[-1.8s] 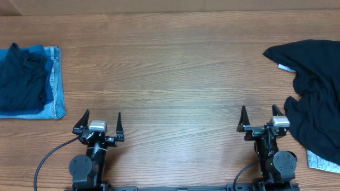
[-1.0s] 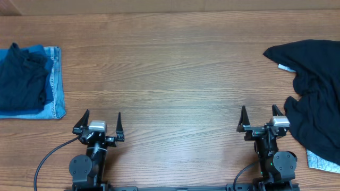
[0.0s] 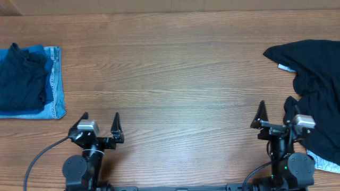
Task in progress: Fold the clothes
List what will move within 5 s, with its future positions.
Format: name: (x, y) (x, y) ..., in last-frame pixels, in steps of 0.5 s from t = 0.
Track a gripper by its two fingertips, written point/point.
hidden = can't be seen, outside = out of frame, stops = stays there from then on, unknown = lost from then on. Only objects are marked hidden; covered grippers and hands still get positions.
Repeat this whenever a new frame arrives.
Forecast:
black T-shirt: (320, 94) (320, 94) (320, 94) (320, 94) (320, 94) (274, 84) (227, 78) (214, 81) (214, 82) (214, 82) (207, 80)
robot's left gripper: (89, 113)/(118, 113) (88, 109)/(117, 106) (92, 105)/(119, 102) (92, 105)/(119, 101) stops
robot's right gripper: (266, 100)/(296, 108) (260, 89)/(292, 98) (275, 88)/(303, 103) (282, 112)/(303, 131) (292, 121)/(292, 121) (259, 68)/(259, 68) (153, 54)/(161, 52) (216, 65)/(243, 68) (247, 100)/(274, 110) (234, 113)/(257, 125) (180, 117)/(199, 124)

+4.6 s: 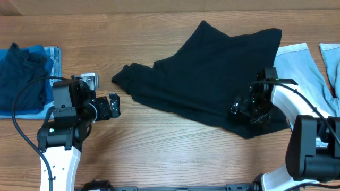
black T-shirt: (214, 82) (206, 79) (198, 77) (199, 78) (201, 78) (201, 78) (201, 78) (201, 78) (201, 78) (200, 74) (170, 60)
robot's left gripper: (92, 102)/(119, 99) (92, 102)/(119, 99) (91, 102)/(119, 98) (93, 103)/(120, 99) (125, 91)/(140, 84) (132, 100)/(144, 92) (139, 84)/(146, 81) (138, 86)/(144, 84) (137, 91)/(150, 87) (142, 78)/(142, 78) (104, 37)/(119, 33)
robot's right gripper: (231, 113)/(253, 125) (170, 114)/(187, 119) (174, 126)/(191, 134) (212, 117)/(233, 128) (223, 95)/(247, 104) (223, 95)/(247, 105) (223, 96)/(247, 106) stops

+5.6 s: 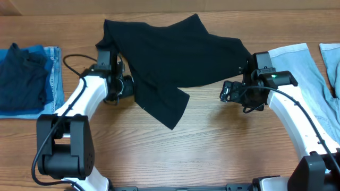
black T-shirt: (169, 60) (169, 60) (165, 63) (161, 68) (160, 68) (162, 69) (169, 67) (176, 65) (172, 58) (168, 31) (165, 7)
robot's left gripper: (124, 93)/(136, 90) (137, 91)/(150, 87) (140, 99)/(140, 99) (112, 97)/(112, 97) (110, 98)/(110, 98) (110, 98)/(110, 98) (105, 87)/(105, 87) (72, 62)/(72, 62) (43, 50)/(43, 50) (68, 10)/(69, 10) (79, 17)/(79, 17)
robot's right gripper: (223, 96)/(247, 104) (223, 97)/(247, 105) (222, 94)/(247, 103) (222, 80)/(244, 88) (235, 78)/(255, 88) (235, 82)/(242, 86) (247, 70)/(247, 70) (281, 46)/(281, 46) (321, 25)/(321, 25) (268, 8)/(269, 8) (277, 17)/(277, 17)

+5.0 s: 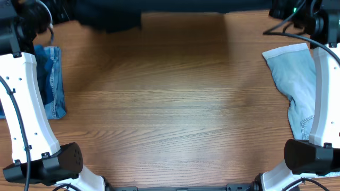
black T-shirt: (165, 5) (170, 38) (175, 71) (175, 72) (175, 73) (175, 73) (176, 74) (177, 74) (178, 74) (176, 67) (176, 65)
robot's left gripper: (74, 6)/(74, 6) (112, 87)/(112, 87) (104, 100)/(117, 96) (102, 105)/(117, 100) (110, 131)/(123, 126) (117, 139)/(128, 135) (123, 136)/(123, 136) (117, 120)/(117, 120) (112, 112)/(112, 112) (113, 98)/(113, 98) (113, 89)/(114, 89)
robot's right gripper: (279, 7)/(279, 7) (261, 86)/(261, 86) (259, 100)/(259, 100) (259, 102)/(259, 102) (260, 103)/(260, 103) (259, 102)/(259, 102) (259, 102)/(259, 102) (260, 103)/(260, 103) (258, 116)/(258, 116) (256, 98)/(256, 98) (253, 92)/(253, 92)

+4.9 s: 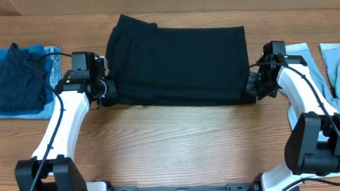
robot's left gripper: (113, 88)/(114, 88) (109, 92)/(123, 88) (114, 107)/(127, 103) (112, 99)/(127, 95) (107, 97)/(122, 94) (114, 102)/(126, 99) (114, 96)/(125, 93) (108, 98)/(121, 95) (110, 99)/(122, 96) (117, 98)/(121, 97) (116, 96)/(121, 95)
robot's right gripper: (253, 93)/(253, 93) (246, 88)/(260, 93) (245, 93)/(260, 98) (245, 95)/(260, 100) stops

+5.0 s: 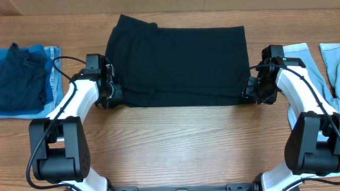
black T-shirt: (176, 65) (176, 65) (176, 65) (176, 65) (176, 65) (176, 65) (176, 65) (175, 74) (173, 81) (172, 88) (172, 88)
robot's left gripper: (116, 96)/(121, 95) (119, 83)/(119, 83) (115, 62)/(126, 59) (120, 91)/(127, 89) (120, 92)/(127, 90) (119, 89)/(127, 87) (119, 85)/(123, 85) (119, 106)/(122, 105) (111, 123)/(111, 123) (101, 66)/(114, 64) (98, 36)/(113, 31)
robot's right gripper: (245, 96)/(260, 101) (245, 96)/(260, 101) (245, 96)/(260, 101) (249, 94)/(256, 97) (245, 85)/(251, 88) (243, 81)/(254, 86) (248, 80)/(258, 84) (243, 96)/(253, 100) (243, 112)/(253, 116) (245, 52)/(268, 59) (230, 47)/(252, 50)

